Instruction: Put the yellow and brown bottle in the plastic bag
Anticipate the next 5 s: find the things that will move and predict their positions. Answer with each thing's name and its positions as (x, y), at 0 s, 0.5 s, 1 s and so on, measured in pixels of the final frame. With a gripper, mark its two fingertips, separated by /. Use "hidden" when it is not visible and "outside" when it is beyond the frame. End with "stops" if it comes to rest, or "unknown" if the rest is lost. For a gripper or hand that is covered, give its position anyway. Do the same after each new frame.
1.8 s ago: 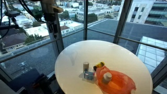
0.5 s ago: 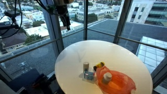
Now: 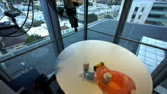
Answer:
gripper: (76, 32)/(73, 28) (83, 35)/(80, 31) (86, 35)/(83, 32) (86, 36)/(83, 33) (93, 43)/(90, 38) (98, 50)/(95, 45) (102, 59)/(98, 53) (104, 64)/(99, 58) (104, 64)/(99, 59) (103, 67)/(99, 61) (102, 69)/(98, 63)

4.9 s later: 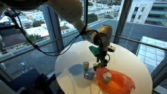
yellow and brown bottle: (99, 66) (99, 64) (100, 61) (100, 58) (108, 59) (116, 59) (121, 65) (122, 72) (120, 78) (118, 80) (117, 83)
gripper: (102, 69)/(98, 62) (101, 71)/(97, 64) (100, 68)/(97, 65) (101, 61)/(99, 58) (107, 59)/(105, 55) (115, 62)/(113, 58) (121, 70)/(118, 64) (122, 77)/(119, 71) (120, 82)/(118, 76) (119, 85)/(117, 79) (118, 86)/(116, 80)

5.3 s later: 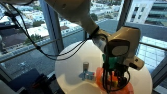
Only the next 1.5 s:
gripper: (119, 87)/(115, 77) (117, 78)/(113, 67) (109, 62)/(105, 55) (97, 51)/(92, 45)

